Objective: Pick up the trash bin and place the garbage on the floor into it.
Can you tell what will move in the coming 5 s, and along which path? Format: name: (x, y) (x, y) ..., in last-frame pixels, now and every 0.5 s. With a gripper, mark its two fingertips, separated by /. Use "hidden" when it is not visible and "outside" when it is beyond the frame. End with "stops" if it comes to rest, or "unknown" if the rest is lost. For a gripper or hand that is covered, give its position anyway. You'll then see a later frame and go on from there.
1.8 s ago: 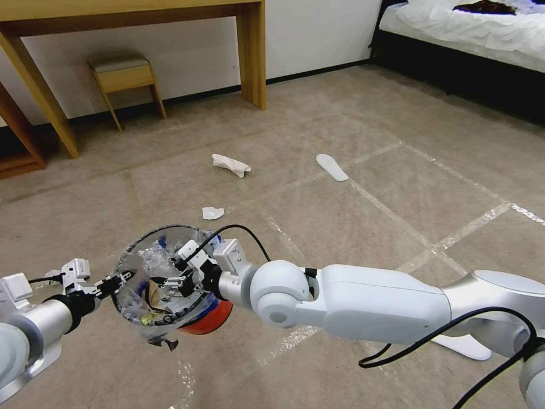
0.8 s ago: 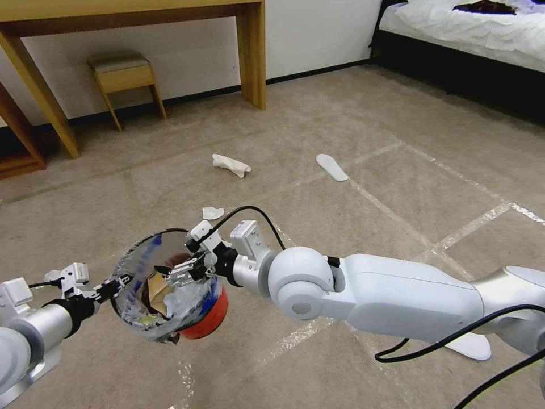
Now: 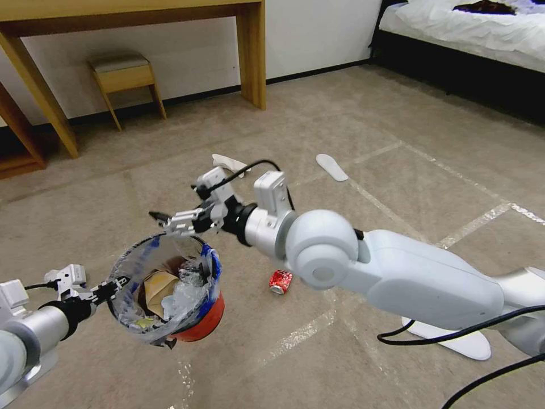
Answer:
red trash bin with plastic liner: (167, 289) (161, 288) (157, 290) (153, 291) (150, 290) (150, 289) (151, 290) (152, 291) (152, 293) (148, 294) (144, 296)
crumpled clear plastic: (183, 298) (179, 296) (176, 299) (174, 299) (173, 297) (174, 297) (175, 299) (176, 299) (176, 300) (173, 302) (168, 304)
crushed red soda can: (282, 278) (282, 278) (282, 278) (282, 278) (282, 278) (282, 280) (282, 284) (283, 296) (283, 308) (283, 312) (283, 313)
robot's left gripper: (129, 277)/(129, 277) (121, 278)/(122, 278) (118, 281)/(118, 280) (112, 283)/(112, 282) (107, 281)/(107, 281) (114, 283)/(114, 282) (110, 284)/(111, 284) (111, 284)/(111, 284) (110, 286)/(111, 285) (108, 288)/(108, 287) (102, 290)/(102, 289)
robot's right gripper: (197, 182)/(155, 207) (251, 157)/(212, 168) (321, 178)/(287, 180) (363, 181)/(328, 182) (414, 171)/(370, 174) (440, 192)/(390, 192) (437, 194)/(388, 195) (435, 194)/(387, 195) (435, 195)/(386, 196) (434, 192)/(385, 195) (395, 191)/(354, 192)

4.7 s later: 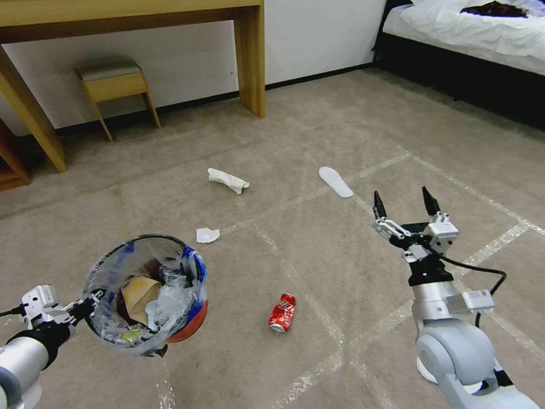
red trash bin with plastic liner: (146, 295) (142, 297) (134, 300) (132, 303) (130, 305) (130, 306) (130, 305) (130, 304) (130, 305) (129, 305) (134, 304)
crumpled clear plastic: (171, 302) (166, 304) (159, 305) (158, 308) (155, 310) (156, 311) (155, 310) (156, 309) (156, 309) (156, 309) (161, 309)
crushed red soda can: (283, 313) (283, 313) (283, 313) (283, 313) (283, 313) (283, 313) (283, 313) (283, 313) (283, 312) (283, 309) (285, 290)
robot's left gripper: (105, 288)/(105, 287) (99, 291)/(99, 290) (91, 295)/(91, 295) (88, 298)/(89, 297) stops
robot's right gripper: (429, 190)/(380, 194) (351, 218)/(318, 215) (311, 286)/(280, 285) (298, 304)/(268, 304) (301, 308)/(273, 307) (302, 312)/(273, 311) (299, 314)/(271, 312) (296, 313)/(269, 312) (296, 316)/(269, 316) (291, 315)/(275, 314) (293, 304)/(279, 304)

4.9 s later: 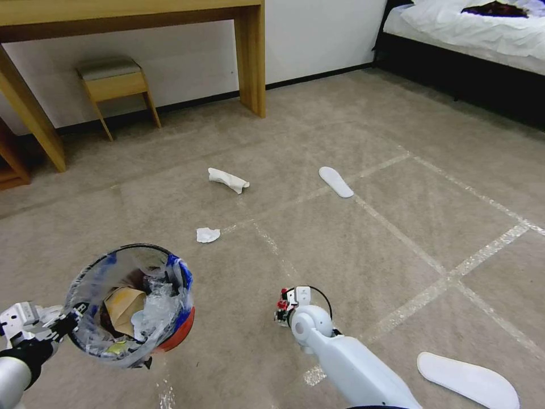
red trash bin with plastic liner: (130, 305) (149, 302) (164, 299) (165, 296) (166, 294) (167, 293) (166, 293) (166, 293) (166, 293) (165, 293) (157, 295)
crumpled clear plastic: (158, 309) (174, 307) (187, 306) (188, 306) (189, 306) (189, 306) (189, 307) (192, 304) (194, 300) (193, 299) (186, 300)
crushed red soda can: (284, 305) (285, 227) (275, 172) (225, 207) (174, 241) (155, 258) (151, 260) (157, 291) (162, 310) (161, 309) (153, 310)
robot's left gripper: (87, 301)/(87, 301) (100, 296)/(101, 296) (125, 290)/(125, 290) (130, 287)/(130, 287) (129, 282)/(129, 282) (128, 282)/(129, 281) (128, 282)/(129, 282) (128, 283)/(129, 282) (126, 282)/(127, 282) (125, 283)/(126, 283) (120, 284)/(120, 284)
robot's right gripper: (292, 309)/(278, 309) (308, 245)/(294, 244) (273, 154)/(256, 158) (178, 170)/(153, 179) (162, 243)/(140, 258) (169, 259)/(148, 276) (164, 258)/(143, 275) (170, 246)/(128, 279) (171, 239)/(128, 273) (169, 184)/(119, 212) (270, 81)/(226, 84)

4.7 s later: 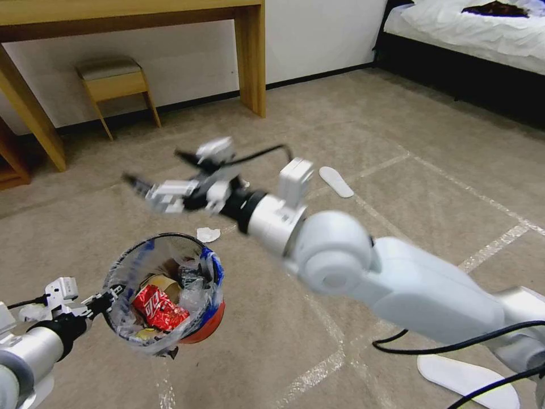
red trash bin with plastic liner: (164, 293) (152, 296) (141, 298) (129, 301) (127, 302) (122, 306) (121, 305) (119, 306) (116, 306) (113, 307) (111, 306)
crumpled clear plastic: (192, 298) (182, 301) (172, 303) (162, 305) (160, 307) (154, 309) (152, 308) (150, 309) (148, 309) stops
crushed red soda can: (160, 308) (149, 312) (138, 315) (127, 318) (126, 320) (120, 323) (119, 321) (117, 322) (114, 322) (112, 323) (109, 323)
robot's left gripper: (124, 283)/(125, 283) (115, 284)/(116, 284) (102, 286)/(103, 285) (85, 295)/(86, 295) (83, 297)/(83, 297) (77, 300)/(78, 299) (76, 300)/(77, 299) (75, 301)/(75, 301) (69, 302)/(69, 302) (66, 302)/(67, 302) (64, 302)/(65, 301)
robot's right gripper: (180, 153)/(128, 175) (339, 86)/(299, 88) (451, 131)/(403, 131) (462, 168)/(414, 164) (460, 188)/(414, 182) (457, 190)/(412, 183) (452, 193)/(407, 186) (451, 193)/(406, 187) (448, 192)/(403, 187) (446, 193)/(401, 188) (441, 195)/(397, 190)

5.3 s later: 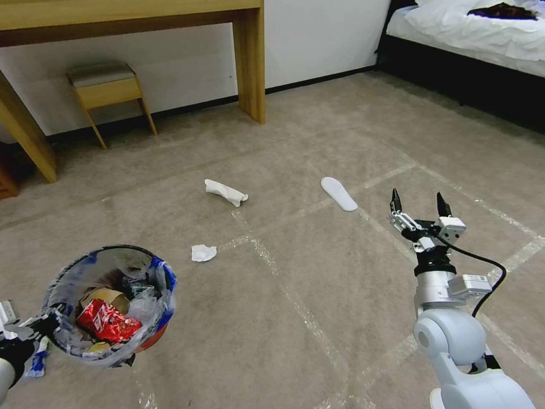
red trash bin with plastic liner: (110, 306) (107, 306) (105, 305) (103, 305) (100, 304) stops
crushed red soda can: (108, 322) (106, 322) (104, 321) (102, 321) stops
robot's left gripper: (63, 301)/(64, 301) (61, 301)/(62, 300) (58, 300)/(59, 300) (56, 301)/(56, 301) (54, 302)/(54, 302) stops
robot's right gripper: (441, 195)/(397, 190) (437, 196)/(393, 191) (434, 196)/(391, 192) (432, 195)/(389, 191) (429, 198)/(387, 194) (428, 199)/(386, 194) (428, 200)/(386, 196) stops

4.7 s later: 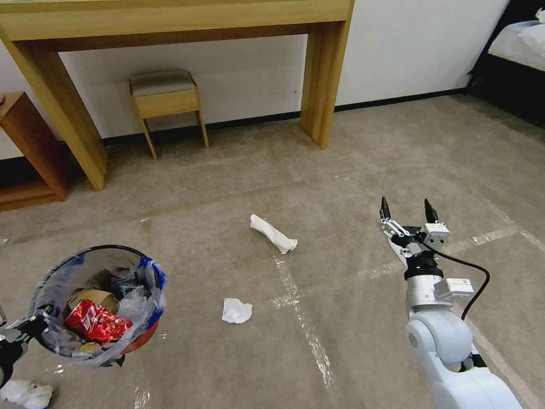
red trash bin with plastic liner: (98, 305) (98, 305) (99, 306) (100, 306) (103, 308) (108, 310) (111, 312) (107, 314) (108, 314) (107, 315) (103, 316)
crumpled clear plastic: (133, 306) (133, 306) (133, 307) (134, 307) (137, 308) (141, 311) (143, 313) (140, 314) (139, 314) stops
crushed red soda can: (97, 322) (98, 322) (98, 323) (99, 323) (102, 324) (107, 327) (110, 329) (106, 331) (107, 331) (106, 332) (102, 333)
robot's left gripper: (51, 303)/(52, 302) (51, 302)/(52, 302) (51, 303)/(52, 303) (52, 303)/(52, 303) (56, 305)/(57, 305) (63, 306)/(64, 306) (69, 310)/(69, 310) (63, 315)/(64, 314) (64, 315)/(65, 314) (63, 316)/(63, 316) (57, 317)/(58, 317)
robot's right gripper: (428, 202)/(386, 198) (428, 203)/(385, 200) (426, 201)/(384, 199) (423, 199)/(380, 199) (378, 200)/(341, 206) (323, 241)/(303, 267) (305, 272)/(299, 307) (285, 288)/(281, 322) (289, 296)/(285, 330) (274, 278)/(267, 310) (257, 281)/(248, 313)

